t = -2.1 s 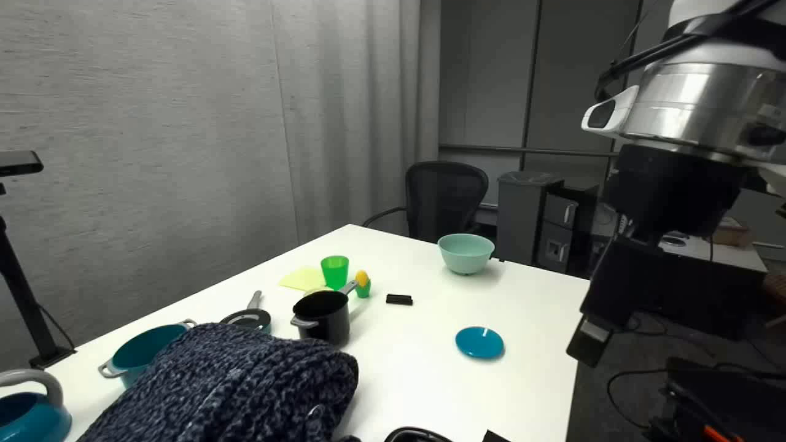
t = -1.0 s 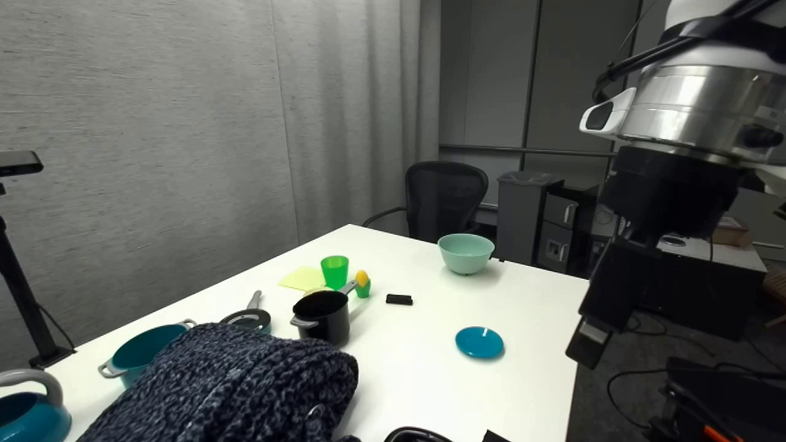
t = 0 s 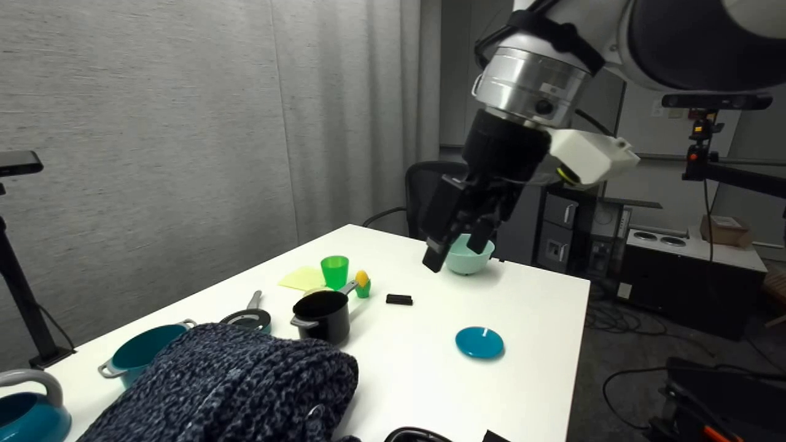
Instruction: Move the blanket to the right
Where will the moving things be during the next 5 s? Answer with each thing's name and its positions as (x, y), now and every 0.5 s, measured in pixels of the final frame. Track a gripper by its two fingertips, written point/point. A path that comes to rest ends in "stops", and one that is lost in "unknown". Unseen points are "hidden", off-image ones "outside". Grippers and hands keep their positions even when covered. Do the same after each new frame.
gripper: (473, 249)/(433, 265) (448, 243)/(407, 261) (447, 246)/(406, 264) (409, 268)/(372, 298) (323, 290)/(273, 324) (312, 291)/(260, 325) (316, 306)/(265, 343) (271, 335)/(213, 379) (226, 358)/(157, 397) (210, 356)/(168, 370) (159, 358)/(158, 359)

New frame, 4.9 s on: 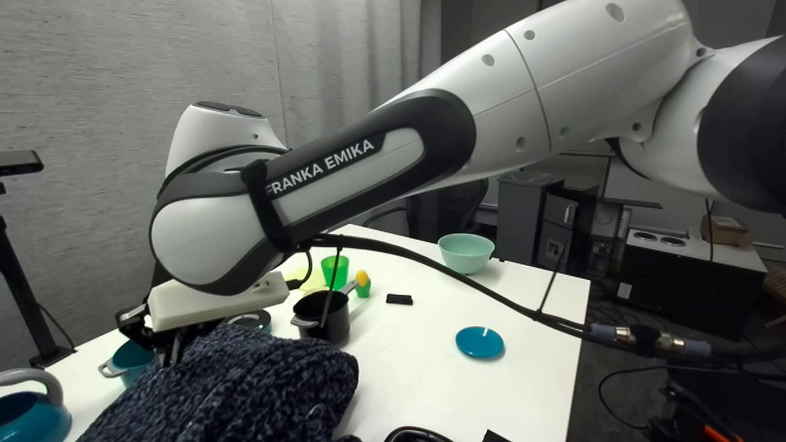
dark blue knitted blanket: (230, 399) (230, 399) (237, 400) (262, 396) (294, 392) (332, 388) (371, 384) (366, 384) (366, 384) (370, 385) (383, 384)
gripper: (177, 357)/(166, 361) (138, 388)/(137, 388) (175, 421)/(174, 421) (226, 398)/(225, 399) (282, 382)/(282, 382) (340, 382)/(339, 382) (380, 368)/(379, 369) (295, 318)/(295, 318) (237, 346)/(236, 346) (257, 384)/(256, 384) (307, 390)/(307, 390)

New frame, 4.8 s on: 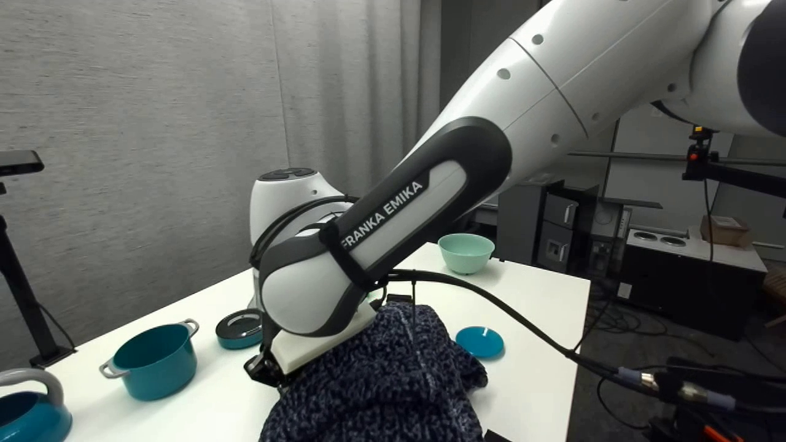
dark blue knitted blanket: (373, 386) (398, 382) (423, 379) (446, 376) (442, 374) (440, 373) (440, 373) (440, 373) (440, 373) (446, 371) (463, 359)
gripper: (289, 391)/(289, 391) (329, 385)/(328, 385) (369, 375)/(369, 375) (379, 365)/(379, 366) (284, 340)/(283, 341) (261, 357)/(260, 357) (348, 373)/(347, 373) (338, 396)/(337, 396) (370, 429)/(370, 429) (411, 437)/(410, 437) (433, 380)/(432, 380)

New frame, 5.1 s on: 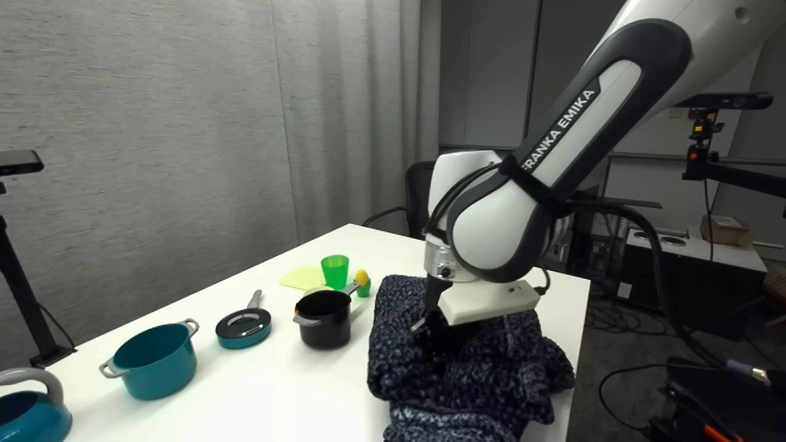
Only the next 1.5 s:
dark blue knitted blanket: (465, 357) (490, 339) (497, 337) (499, 344)
gripper: (441, 372)/(441, 372) (521, 339)/(520, 339) (492, 264)/(492, 264) (437, 212)/(437, 212)

